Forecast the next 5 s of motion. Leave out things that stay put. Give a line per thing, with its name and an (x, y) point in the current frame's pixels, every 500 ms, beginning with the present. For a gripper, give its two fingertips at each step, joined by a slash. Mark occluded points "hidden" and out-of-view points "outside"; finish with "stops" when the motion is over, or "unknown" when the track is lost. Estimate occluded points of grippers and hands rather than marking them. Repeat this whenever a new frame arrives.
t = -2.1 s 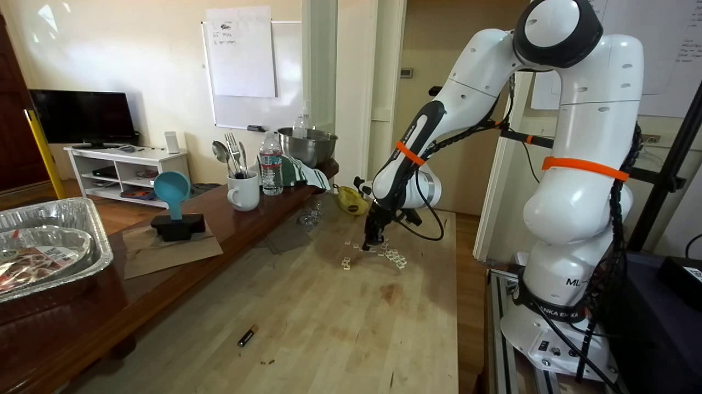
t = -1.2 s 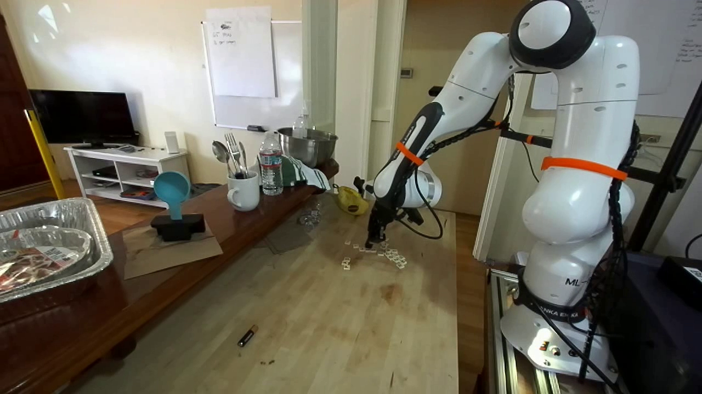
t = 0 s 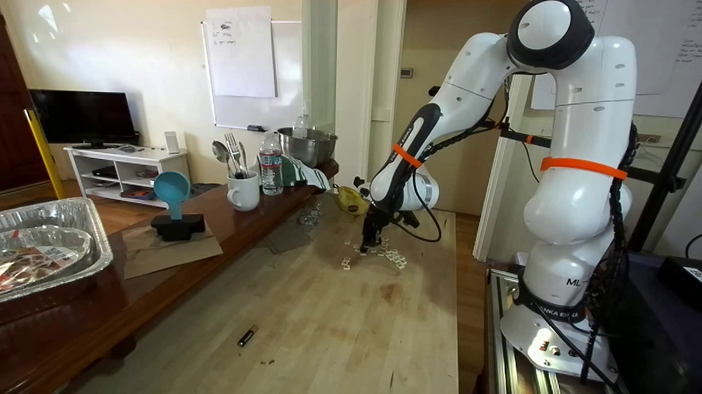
small cream letter tile: (363, 254) (359, 255) (354, 255) (350, 257) (348, 258) stops
gripper: (363, 251)/(363, 251) (359, 252)/(359, 252) (353, 252)/(353, 252) (350, 253)/(350, 253) (348, 254)/(348, 254) (347, 255)/(347, 255) (346, 256)/(346, 257) (346, 258)/(346, 258) (347, 256)/(347, 256) (345, 253)/(345, 253) (341, 256)/(341, 256)

